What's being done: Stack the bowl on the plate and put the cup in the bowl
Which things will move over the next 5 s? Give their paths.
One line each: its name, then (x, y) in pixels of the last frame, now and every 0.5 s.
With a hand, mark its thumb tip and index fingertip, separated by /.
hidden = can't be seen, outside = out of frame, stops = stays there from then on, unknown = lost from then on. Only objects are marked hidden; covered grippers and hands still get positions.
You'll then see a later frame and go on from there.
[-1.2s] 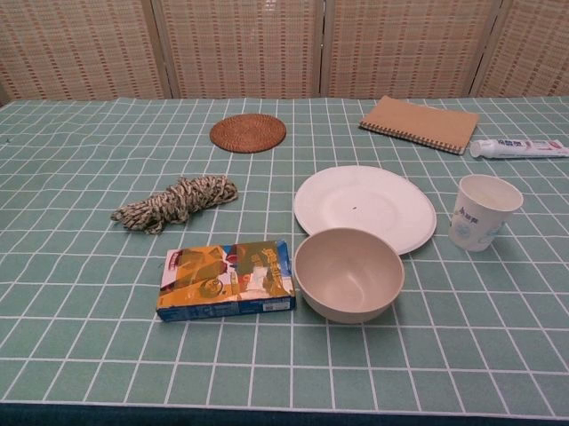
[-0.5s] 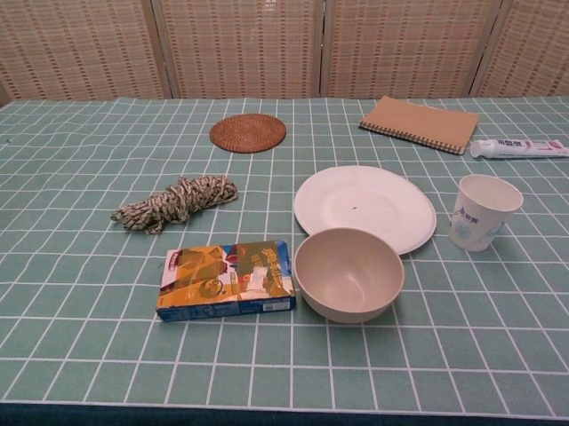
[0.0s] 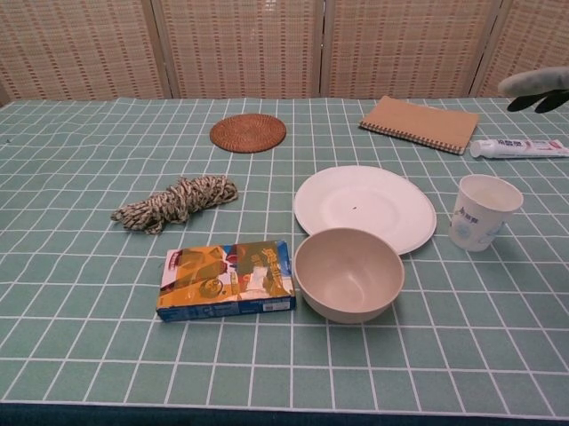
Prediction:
beige bowl: (349, 275) (349, 275) (349, 275) (347, 274) (350, 262) (366, 215) (379, 184) stops
five-fingered robot hand: (567, 182)/(500, 88) (486, 264)/(410, 193) (441, 296)/(385, 260) (412, 295)/(376, 272) (391, 287)/(384, 277) (401, 242)/(398, 230) (407, 206)/(405, 194) (403, 202)/(391, 190) (428, 192)/(381, 125) (504, 210)/(439, 129) (513, 229)/(451, 156)

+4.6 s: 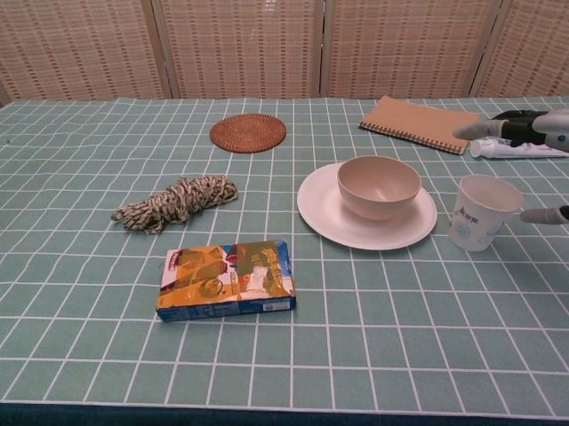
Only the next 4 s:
white paper cup: (483, 212) (483, 210) (479, 178) (454, 154) (401, 150) (377, 163) (382, 176) stops
five-fingered robot hand: (521, 216)/(454, 134) (511, 229)/(451, 159) (496, 190)/(455, 144) (462, 161)/(434, 131) (407, 156)/(380, 127) (385, 162)/(349, 119) (434, 146)/(388, 80) (497, 120)/(453, 47) outside

